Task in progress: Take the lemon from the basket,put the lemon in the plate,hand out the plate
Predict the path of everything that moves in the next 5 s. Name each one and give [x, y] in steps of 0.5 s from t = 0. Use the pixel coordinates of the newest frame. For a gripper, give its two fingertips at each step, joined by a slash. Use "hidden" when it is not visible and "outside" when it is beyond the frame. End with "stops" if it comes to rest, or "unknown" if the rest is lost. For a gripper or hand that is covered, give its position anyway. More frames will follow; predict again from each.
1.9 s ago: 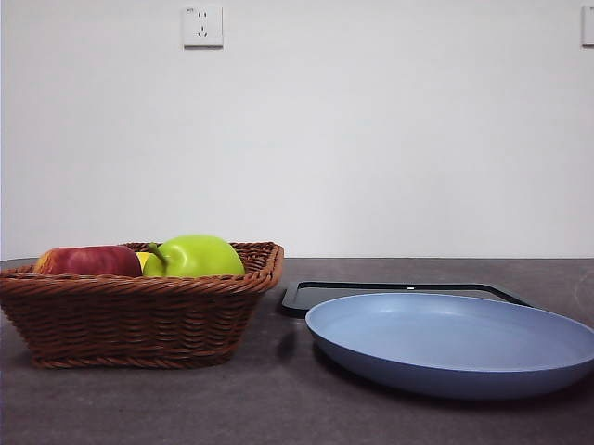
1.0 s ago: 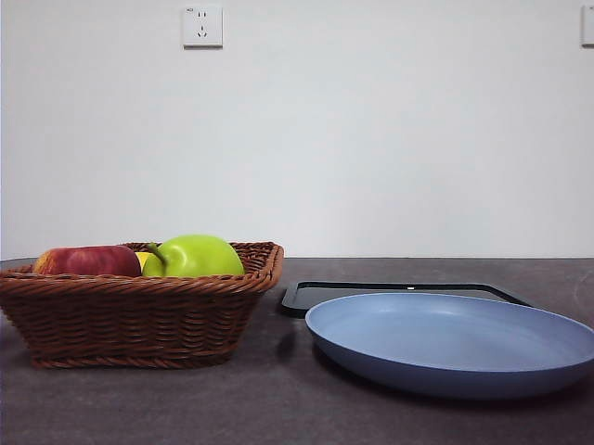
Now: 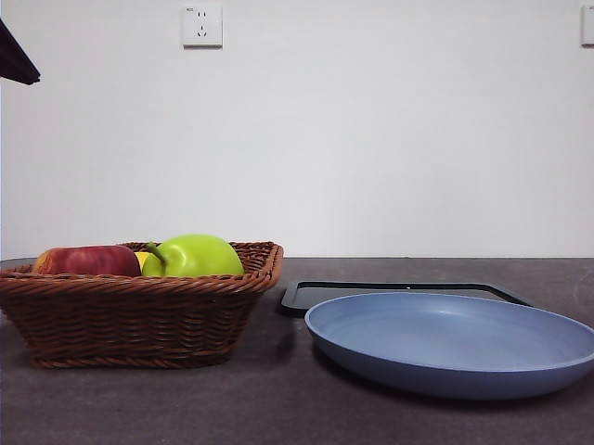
blue plate: [454, 345] [454, 345] [456, 328] [487, 248] [504, 214] [501, 205] [467, 234] [468, 237] [457, 220] [473, 266] [445, 267]
yellow lemon: [141, 275] [141, 275] [141, 275] [141, 275] [141, 275] [140, 245] [338, 22] [451, 193] [461, 181] [475, 230] [444, 246]
left gripper: [0, 130]/[38, 79] [20, 105]/[66, 51] [31, 118]/[78, 69] [80, 183]/[137, 160] [103, 253]/[164, 246] [121, 245]/[172, 246] [312, 44]/[374, 19] [411, 202]/[499, 200] [415, 206]/[525, 197] [381, 73]/[477, 15] outside
right gripper: outside [542, 316]/[592, 334] [555, 341]/[574, 350] outside outside outside [585, 230]/[592, 243] [586, 230]/[592, 243] [572, 215]/[588, 229] [592, 260]/[592, 271] [535, 262]/[545, 268]

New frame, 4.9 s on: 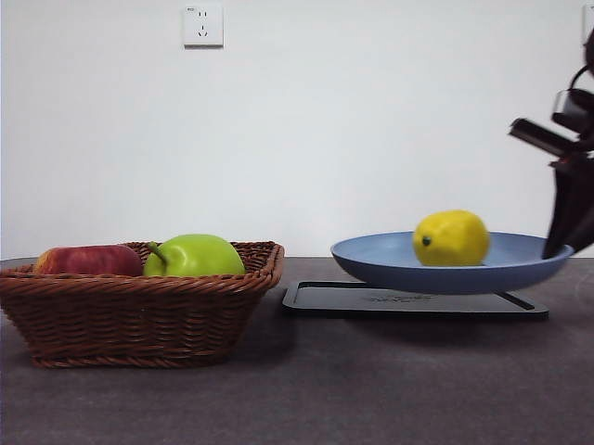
blue plate: [452, 262] [419, 283] stops
yellow lemon: [451, 240] [418, 267] stops
right gripper: [546, 258]/[556, 263] [494, 279]/[502, 285] [474, 274]/[517, 293] [518, 115]/[574, 124] outside [570, 32]/[592, 42] stops

